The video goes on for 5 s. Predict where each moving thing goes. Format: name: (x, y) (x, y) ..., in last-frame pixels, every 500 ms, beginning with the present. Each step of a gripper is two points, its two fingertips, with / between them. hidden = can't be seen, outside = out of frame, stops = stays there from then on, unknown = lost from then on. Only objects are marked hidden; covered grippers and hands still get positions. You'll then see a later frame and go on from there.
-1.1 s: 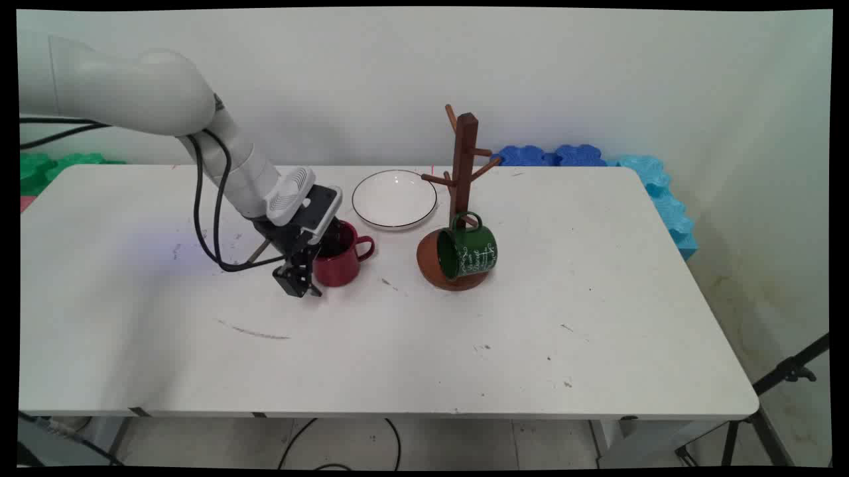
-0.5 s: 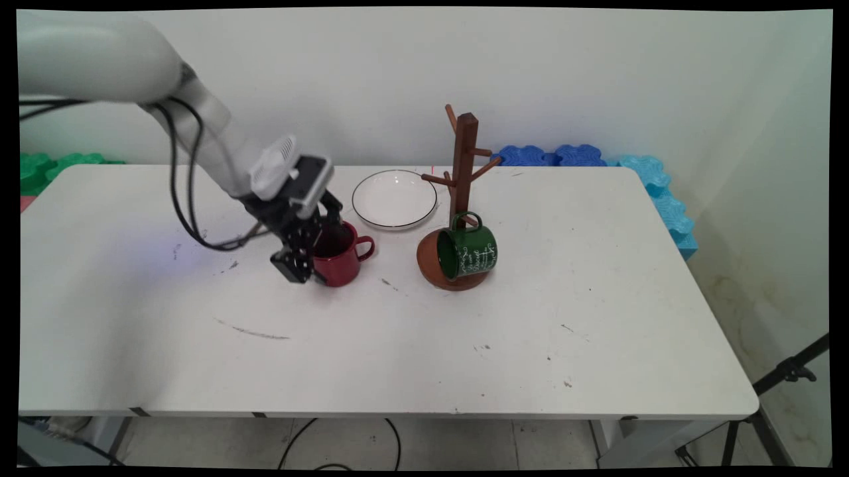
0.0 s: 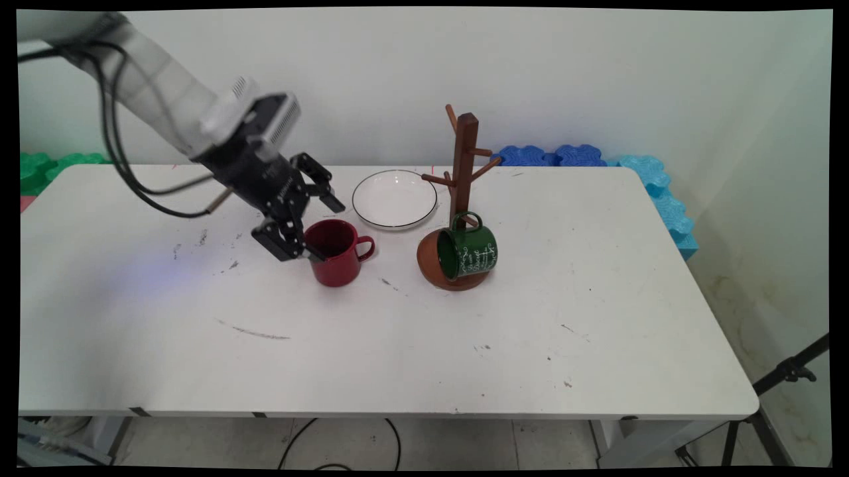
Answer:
robot gripper: (322, 258)/(341, 209) (350, 255)/(355, 212) (377, 251)/(369, 214) (400, 251)/(382, 219) (416, 258)/(395, 229) (431, 264)/(408, 238) (448, 270)/(421, 247) (464, 274)/(436, 251) (471, 274)/(447, 253) (469, 271)/(455, 258) (471, 269)/(463, 261)

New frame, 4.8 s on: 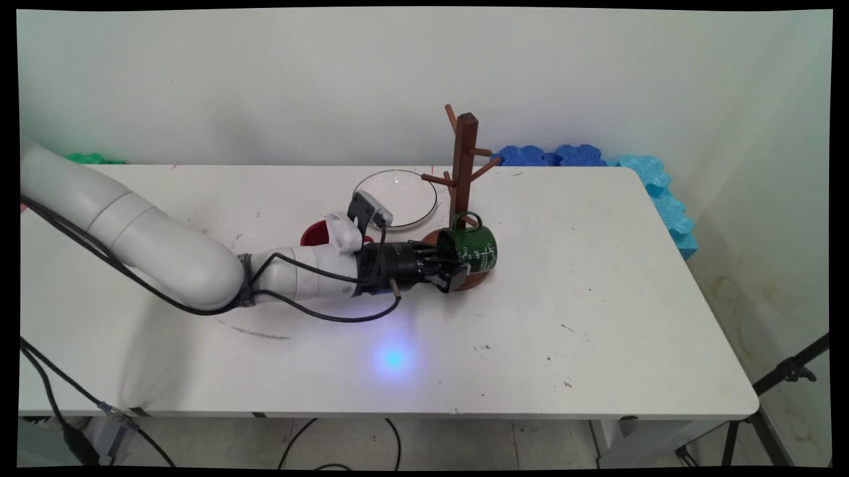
green mug with white pattern: (467, 248) (469, 247) (472, 248) (475, 262) (457, 276) (438, 278) (404, 273) (371, 264) (329, 267) (306, 279) (314, 287)
robot gripper: (468, 269)/(460, 261) (475, 268)/(467, 260) (482, 269)/(473, 261) (485, 284)/(476, 275) (465, 300)/(457, 289) (443, 306)/(437, 294) (404, 300)/(400, 288) (365, 293)/(364, 281) (319, 295)/(322, 284) (295, 305)/(299, 293) (303, 313)/(307, 301)

